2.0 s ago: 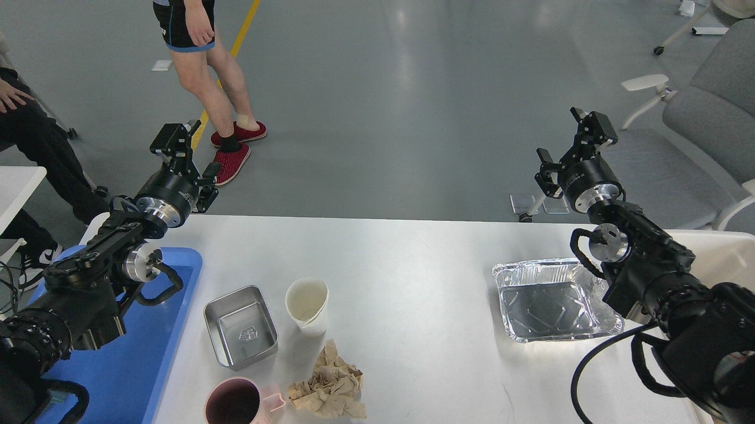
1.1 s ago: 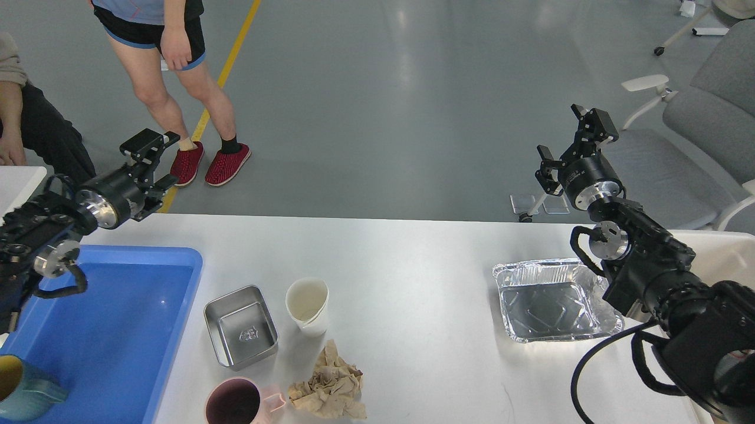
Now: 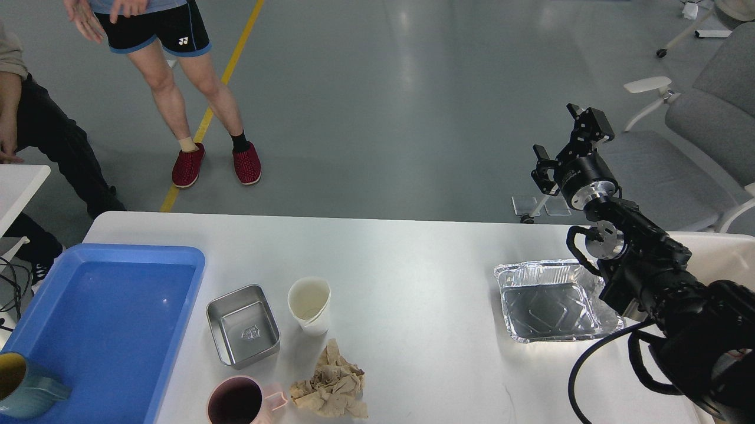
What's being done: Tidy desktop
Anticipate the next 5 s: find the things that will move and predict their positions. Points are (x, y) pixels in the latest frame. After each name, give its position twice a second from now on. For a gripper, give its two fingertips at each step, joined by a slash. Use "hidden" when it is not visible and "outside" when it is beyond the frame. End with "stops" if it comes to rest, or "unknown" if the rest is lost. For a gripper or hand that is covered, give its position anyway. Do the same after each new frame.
pink mug: (241, 405) (241, 405) (241, 405) (241, 405) (241, 405) (241, 405) (242, 405) (263, 399) (269, 394) (274, 387) (274, 387)
robot's left gripper: outside (157, 303)/(118, 312) (188, 360)/(150, 357) (210, 384)/(173, 378) (228, 394)/(194, 387) (239, 393)/(214, 387) (236, 395)/(225, 392) (226, 395)/(225, 395) (232, 389)/(232, 389) (239, 382)/(239, 382) (248, 385)/(227, 377)
robot's right gripper: (566, 103)/(536, 140) (569, 90)/(537, 127) (571, 82)/(538, 120) (572, 77)/(539, 116) (572, 76)/(539, 115) (571, 76)/(538, 115) (569, 75)/(536, 114) (568, 71)/(535, 110) (568, 70)/(535, 109) (568, 64)/(535, 104) (566, 63)/(532, 103)

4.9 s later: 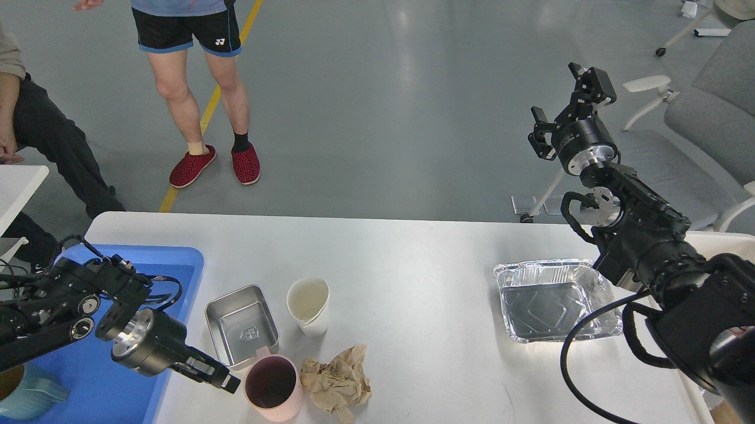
pink mug: (274, 387) (274, 387) (274, 387) (274, 387) (274, 387) (274, 387) (274, 387) (274, 387) (273, 395) (274, 397) (220, 347)
robot's left gripper: (246, 385)/(235, 380) (164, 292)/(135, 294) outside (180, 332)/(151, 336) (253, 388)/(226, 384) (266, 390)/(239, 386) (271, 388)/(244, 384) (271, 387)/(248, 384) (266, 386)/(264, 385) (258, 392)/(258, 392) (244, 364)/(244, 364)
robot's right gripper: (568, 63)/(534, 103) (561, 65)/(528, 104) (557, 59)/(524, 99) (556, 54)/(523, 95) (554, 54)/(521, 95) (549, 54)/(517, 96) (539, 57)/(508, 99) (537, 58)/(506, 99) (537, 53)/(506, 95) (537, 52)/(506, 94) (537, 45)/(505, 88)

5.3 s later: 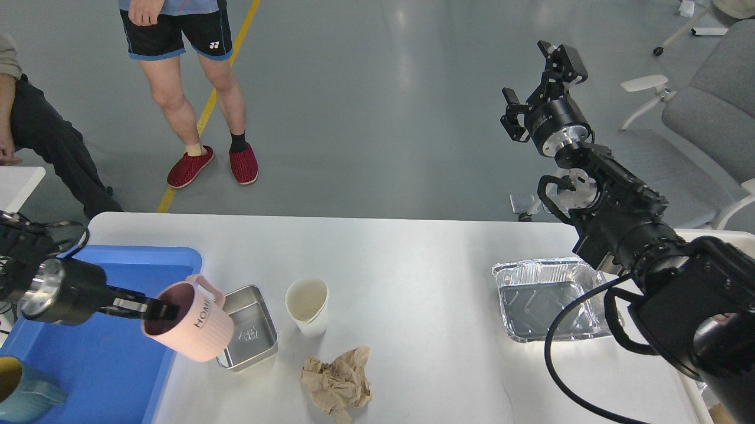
pink mug: (190, 319) (85, 285) (68, 295) (63, 363) (88, 389) (98, 393) stops
robot's left gripper: (164, 305)/(164, 305) (55, 264)/(55, 264) (45, 299)/(45, 299) (44, 370)/(44, 370) (78, 386)/(52, 389) (96, 380)/(54, 387) (2, 285)/outside outside (98, 247)/(59, 253) (219, 294)/(187, 303) (224, 310)/(193, 320)
robot's right gripper: (537, 40)/(505, 83) (531, 38)/(500, 81) (530, 38)/(498, 81) (529, 38)/(498, 81) (530, 38)/(499, 81) (530, 37)/(498, 80) (530, 39)/(498, 82) (520, 32)/(490, 76) stops

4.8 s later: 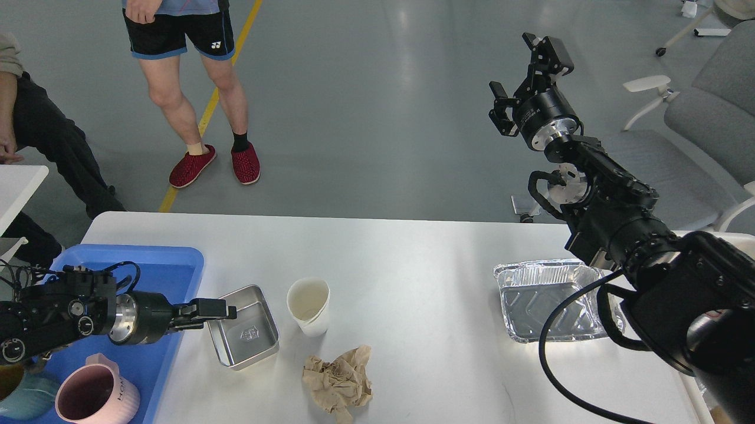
small steel tray: (242, 326) (242, 326) (245, 326) (236, 330) (242, 329) (213, 292) (121, 208) (93, 201) (79, 202) (118, 238) (130, 269)
robot's left gripper: (234, 311)/(203, 320) (230, 324)/(204, 332) (234, 330)/(219, 335) (219, 333)/(209, 335) (223, 327)/(223, 327) (198, 286)/(198, 286) (75, 202)/(75, 202) (4, 190)/(4, 190) (54, 202)/(54, 202) (99, 241)/(99, 241) (105, 274)/(105, 274)

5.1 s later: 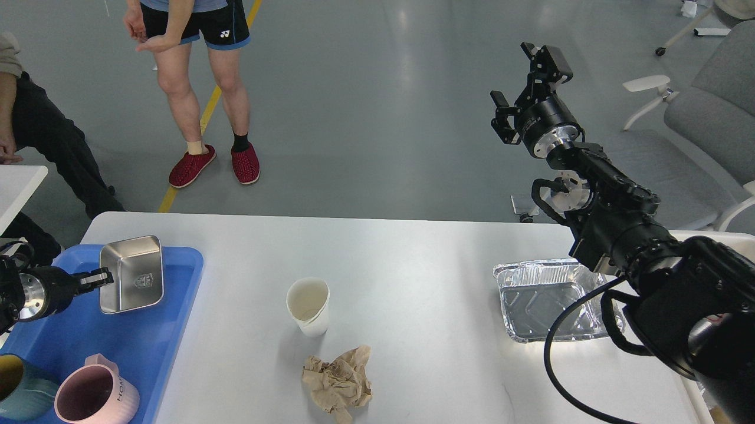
small steel tray: (131, 274) (145, 279) stops
robot's left gripper: (106, 275)/(106, 275) (128, 273)/(103, 280) (127, 244)/(92, 257) (128, 90)/(122, 126) (172, 146)/(190, 182) (146, 141)/(173, 175) (149, 155)/(174, 189) (151, 162)/(176, 195) (165, 165)/(190, 198) (167, 165)/(192, 197) (174, 164)/(198, 197)
robot's right gripper: (521, 42)/(493, 86) (521, 42)/(493, 86) (520, 43)/(492, 87) (520, 57)/(494, 100) (521, 76)/(497, 117) (541, 83)/(516, 124) (721, 149)/(721, 194) outside (738, 232)/outside (605, 270)/(641, 284) (585, 281)/(624, 287)

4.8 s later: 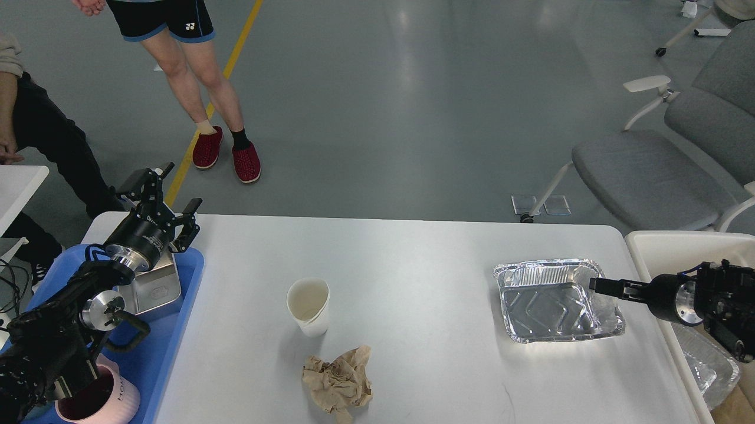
aluminium foil tray: (557, 300) (557, 300) (557, 300) (558, 299) (557, 290) (505, 219) (452, 187) (462, 206) (468, 230) (473, 223) (476, 228)
robot's left gripper: (172, 164)/(197, 197) (173, 165)/(197, 198) (174, 166)/(198, 198) (176, 167)/(200, 199) (179, 168)/(203, 200) (182, 167)/(206, 199) (185, 166)/(208, 198) (190, 167)/(213, 199) (200, 166)/(221, 199) stops
robot's right gripper: (588, 282)/(627, 288) (574, 287)/(612, 290) (587, 299)/(595, 299) (593, 309)/(593, 309) (596, 301)/(596, 301) (544, 233)/(544, 233) (481, 195)/(481, 195) (501, 216)/(501, 216) (506, 246)/(506, 246) (512, 233)/(512, 233) (510, 243)/(510, 243)

